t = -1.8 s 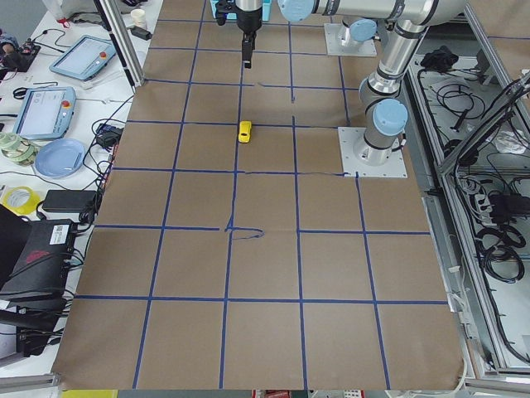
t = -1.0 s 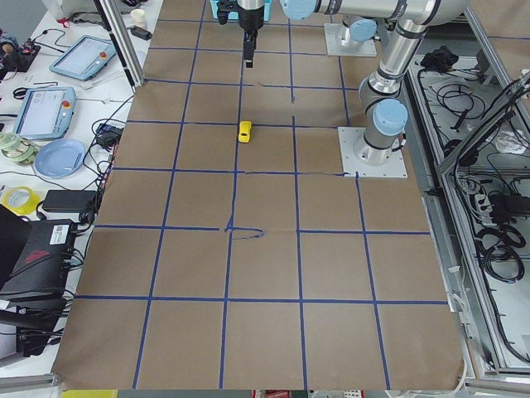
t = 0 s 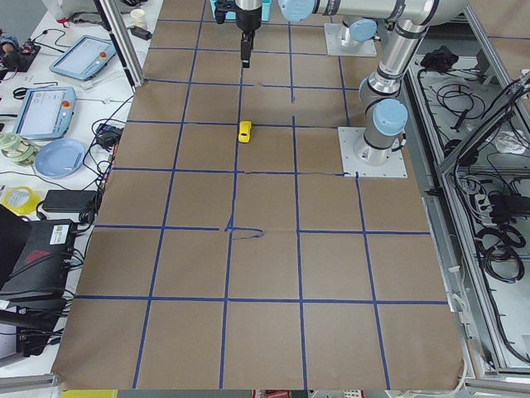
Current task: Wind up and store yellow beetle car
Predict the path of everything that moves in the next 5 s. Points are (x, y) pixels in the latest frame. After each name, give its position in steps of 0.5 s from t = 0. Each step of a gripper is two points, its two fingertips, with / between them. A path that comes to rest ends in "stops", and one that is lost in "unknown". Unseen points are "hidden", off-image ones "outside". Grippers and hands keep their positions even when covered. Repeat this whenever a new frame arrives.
robot's left gripper: (246, 68)/(250, 51) (246, 68)/(249, 51) (246, 69)/(249, 52) (247, 78)/(257, 63) (243, 98)/(261, 89) (242, 113)/(262, 110) (235, 119)/(254, 120) (233, 123)/(252, 125) (233, 126)/(252, 127) (235, 128)/(252, 129) (238, 131)/(248, 131)

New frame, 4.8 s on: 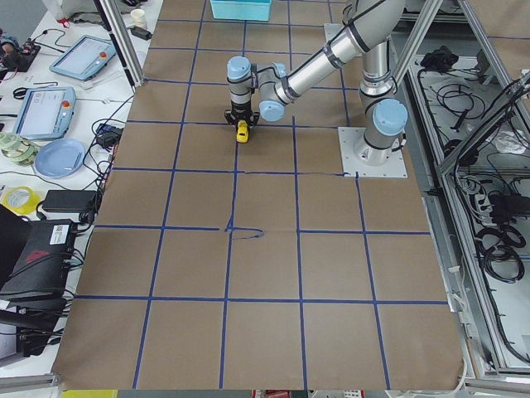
yellow beetle toy car: (243, 132) (242, 138) (242, 144) (242, 149) (242, 153) (243, 157) hidden hidden hidden hidden hidden
robot's left gripper: (238, 130)/(249, 131) (238, 132)/(248, 133) (238, 142)/(248, 142) (237, 150)/(247, 149) (238, 154)/(248, 154) (239, 158)/(249, 157) (238, 159)/(250, 158) (232, 157)/(252, 156) (229, 148)/(249, 146) (222, 107)/(242, 102) (227, 72)/(244, 62)

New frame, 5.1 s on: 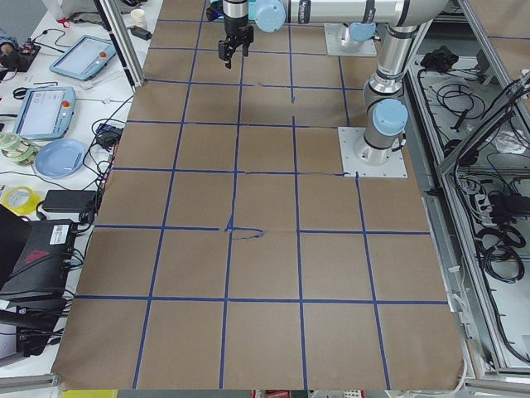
robot's left gripper: (229, 68)/(245, 57) (238, 62)/(245, 47) (243, 66)/(247, 50) stops
robot's right gripper: outside outside (247, 6)/(231, 2) (242, 15)/(227, 12) (243, 20)/(227, 18) (247, 25)/(232, 24) (244, 24)/(236, 24) (238, 15)/(230, 15) outside outside outside

